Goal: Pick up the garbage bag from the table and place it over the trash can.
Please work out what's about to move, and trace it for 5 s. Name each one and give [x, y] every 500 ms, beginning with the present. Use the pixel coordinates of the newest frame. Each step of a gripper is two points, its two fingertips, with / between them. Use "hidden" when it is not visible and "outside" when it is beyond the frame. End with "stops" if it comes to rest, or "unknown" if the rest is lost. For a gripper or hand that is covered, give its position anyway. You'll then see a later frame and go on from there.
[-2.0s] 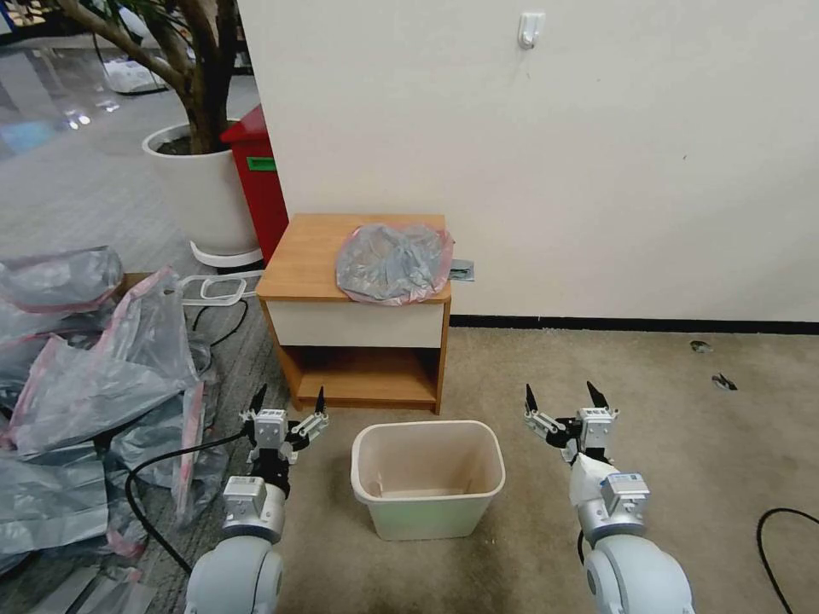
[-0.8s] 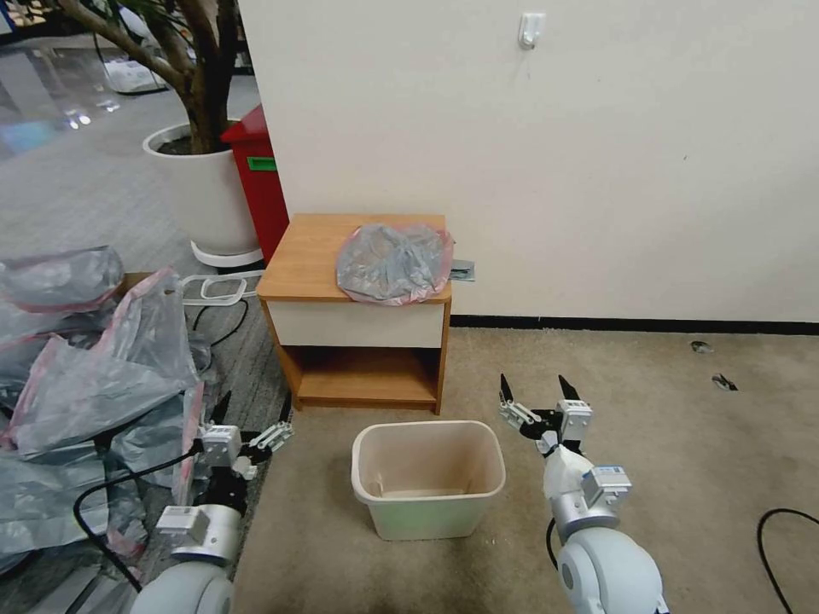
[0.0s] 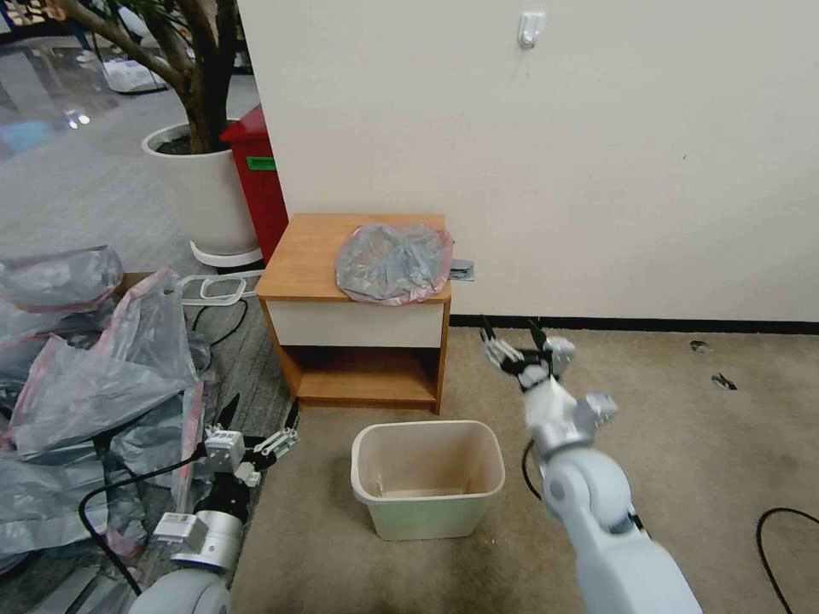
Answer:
gray garbage bag with pink trim: [394, 264] [394, 264] [394, 264] [394, 264] [394, 264] [385, 272] [362, 363] [371, 445] [370, 456] [372, 459] [383, 460]
robot's left gripper: [239, 395]/[297, 398] [229, 402]/[288, 403] [228, 406]/[288, 406] [226, 408]/[285, 408] [225, 410]/[285, 409] [227, 409]/[286, 408] [218, 400]/[278, 396] [206, 395]/[267, 389] [209, 395]/[269, 389] [236, 394]/[294, 394] [279, 387]/[335, 401]
robot's right gripper: [525, 318]/[481, 310] [480, 295]/[456, 269] [475, 284]/[457, 254] [467, 276]/[457, 258] [461, 266]/[461, 266] [455, 263]/[455, 262] [438, 330]/[438, 330] [438, 418]/[438, 418] [445, 428]/[445, 428] [467, 435]/[443, 431] [490, 424]/[441, 414]

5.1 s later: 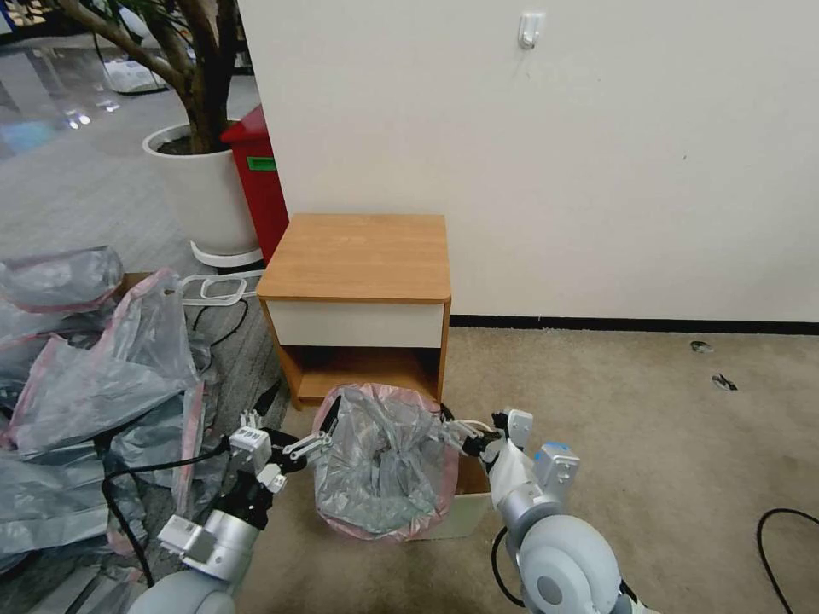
gray garbage bag with pink trim: [385, 460] [386, 460] [392, 460] [394, 460] [395, 460] [394, 464] [395, 465] [391, 466] [386, 466] [371, 447] [370, 437]
pale green trash can: [427, 478] [427, 478] [427, 478] [427, 478] [427, 478] [427, 478] [427, 478] [425, 479] [422, 481] [406, 456] [403, 445]
robot's left gripper: [282, 381]/[340, 397] [324, 417]/[375, 417] [328, 436]/[377, 434] [326, 439]/[375, 439] [327, 422]/[379, 422] [345, 437]/[387, 436] [352, 440]/[389, 439] [364, 450]/[379, 451] [364, 456]/[369, 456] [342, 413]/[345, 413] [339, 403]/[343, 403]
robot's right gripper: [493, 416]/[443, 406] [518, 394]/[468, 379] [531, 396]/[480, 379] [546, 399]/[495, 381] [541, 400]/[490, 382] [550, 404]/[498, 385] [549, 405]/[497, 386] [556, 402]/[503, 384] [552, 402]/[499, 384] [448, 414]/[399, 419] [439, 437]/[391, 442]

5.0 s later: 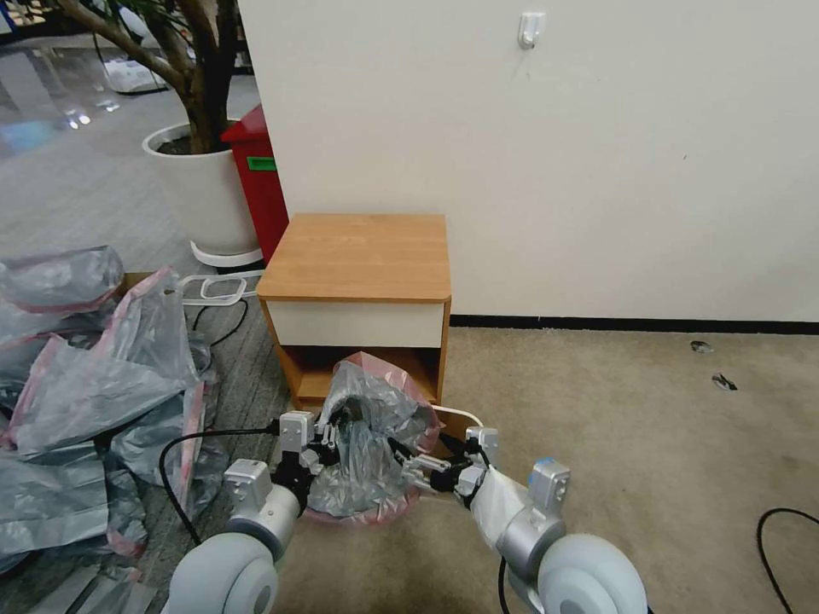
gray garbage bag with pink trim: [370, 437] [370, 435] [370, 434] [370, 433] [372, 432] [382, 426] [395, 415] [403, 411] [401, 413] [399, 412] [396, 408]
pale green trash can: [403, 445] [402, 443] [402, 442] [402, 441] [398, 441] [397, 439] [400, 434] [402, 429] [402, 426] [398, 421] [395, 418]
robot's left gripper: [339, 403]/[343, 403] [337, 399]/[341, 399] [340, 398]/[344, 398] [335, 400]/[339, 400] [333, 398]/[337, 398] [332, 401]/[336, 401] [328, 392]/[332, 392] [332, 383]/[336, 383] [330, 379]/[333, 378] [326, 381]/[329, 381] [326, 388]/[328, 388]
robot's right gripper: [439, 437]/[391, 442] [429, 433]/[383, 436] [416, 428]/[387, 430] [406, 426]/[400, 426] [404, 425]/[403, 425] [431, 391]/[431, 391] [477, 377]/[477, 377] [498, 396]/[498, 396] [518, 417]/[492, 423] [536, 405]/[491, 409] [543, 389]/[496, 383]

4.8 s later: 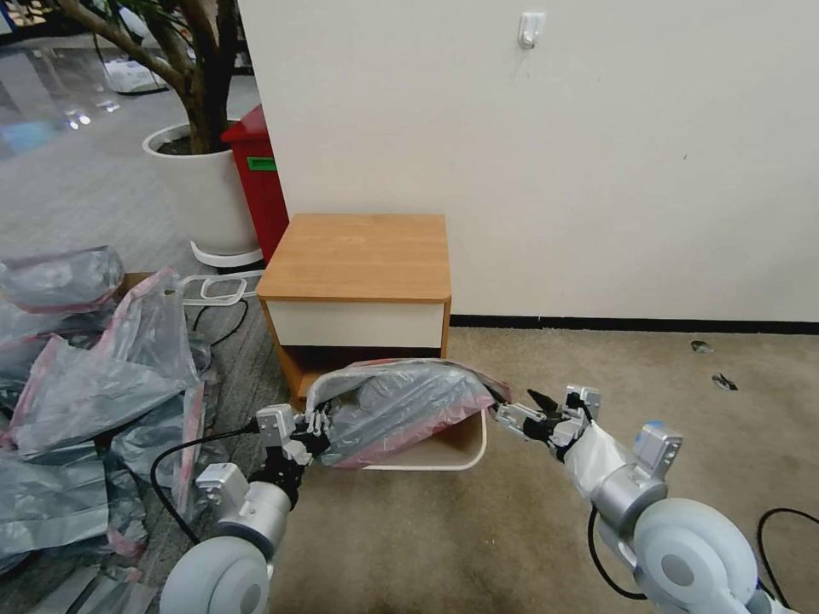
pale green trash can: [398, 418] [392, 417] [397, 413] [399, 414] [399, 413] [401, 415] [403, 417] [404, 418] [399, 414] [385, 398] [380, 393]
robot's left gripper: [328, 388]/[331, 388] [323, 391]/[326, 390] [326, 387]/[329, 387] [330, 387]/[332, 386] [330, 392]/[333, 391] [334, 393]/[337, 393] [334, 394]/[336, 394] [333, 394]/[335, 394] [330, 393]/[332, 392] [315, 384]/[318, 383] [307, 381]/[310, 380]
robot's right gripper: [528, 393]/[484, 389] [523, 388]/[479, 376] [466, 425]/[421, 418] [460, 422]/[415, 417] [456, 415]/[413, 405] [443, 414]/[401, 406] [439, 404]/[409, 398] [427, 398]/[423, 397] [420, 398]/[420, 397] [420, 420]/[420, 420] [428, 437]/[427, 437]

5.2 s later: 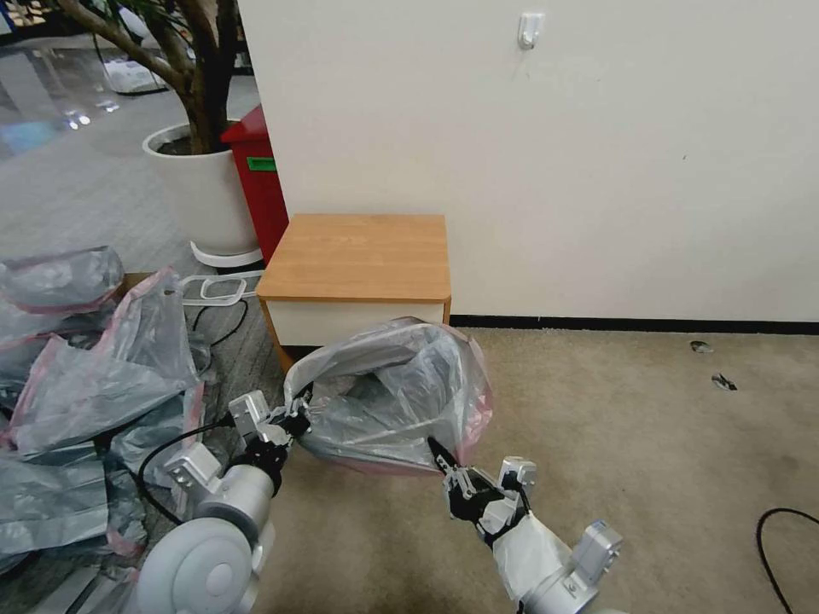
gray garbage bag with pink trim: [393, 398] [389, 399] [376, 400] [386, 408] [388, 408] [391, 409] [395, 410] [404, 405] [411, 405] stops
pale green trash can: [377, 391] [377, 390] [364, 392] [374, 401] [376, 400] [380, 401] [385, 401] [396, 398] [405, 401] [410, 405] [416, 410]
robot's left gripper: [309, 382]/[311, 380] [312, 385]/[314, 383] [295, 388]/[297, 386] [305, 392]/[308, 391] [309, 393]/[311, 392] [311, 394]/[313, 393] [313, 394]/[316, 393] [329, 395]/[331, 394] [346, 404]/[348, 402] [347, 399]/[349, 398] [347, 392]/[350, 391]
robot's right gripper: [432, 442]/[432, 442] [444, 441]/[436, 443] [477, 445]/[436, 458] [522, 355]/[472, 356] [494, 358]/[452, 354] [482, 350]/[457, 346] [471, 349]/[467, 348] [477, 340]/[477, 340] [485, 338]/[485, 338] [485, 345]/[484, 345] [500, 341]/[500, 341]

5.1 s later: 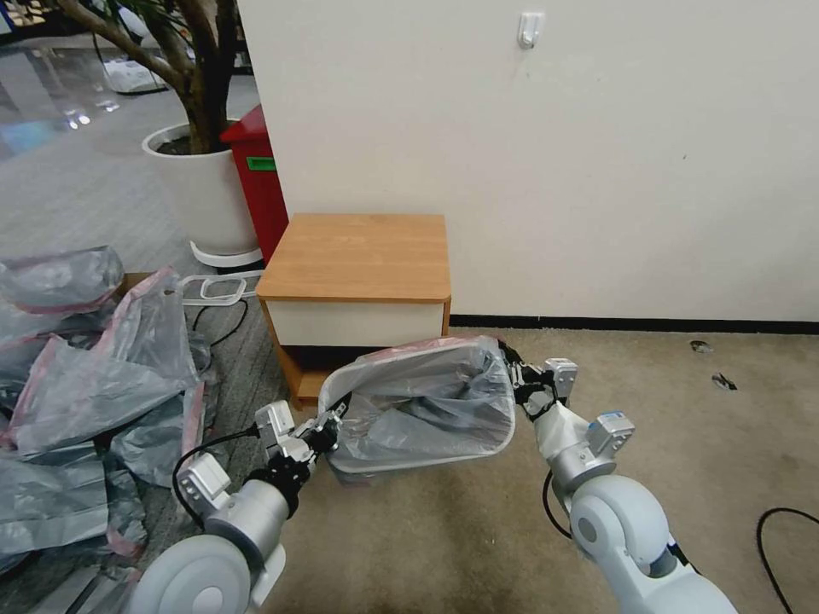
gray garbage bag with pink trim: [417, 407] [427, 411] [412, 402] [406, 399] [399, 397] [396, 424] [395, 447] [398, 452] [402, 457] [407, 462] [412, 467]
pale green trash can: [417, 411] [427, 412] [409, 404] [403, 400] [397, 395] [395, 426] [394, 451] [398, 455] [402, 459] [407, 465] [412, 469]
robot's left gripper: [348, 393]/[350, 392] [354, 396]/[356, 394] [340, 389]/[342, 387] [326, 388]/[328, 387] [326, 384]/[328, 383] [320, 403]/[322, 402] [322, 414]/[325, 413] [327, 415]/[329, 415] [333, 418]/[336, 418] [343, 423]/[346, 423] [343, 424]/[346, 424]
robot's right gripper: [499, 344]/[499, 344] [507, 349]/[507, 349] [505, 346]/[489, 347] [515, 368]/[474, 364] [547, 386]/[496, 379] [584, 340]/[523, 339] [480, 312]/[440, 343] [423, 414]/[420, 418] [400, 443]/[400, 443] [405, 444]/[405, 444] [408, 443]/[407, 443]

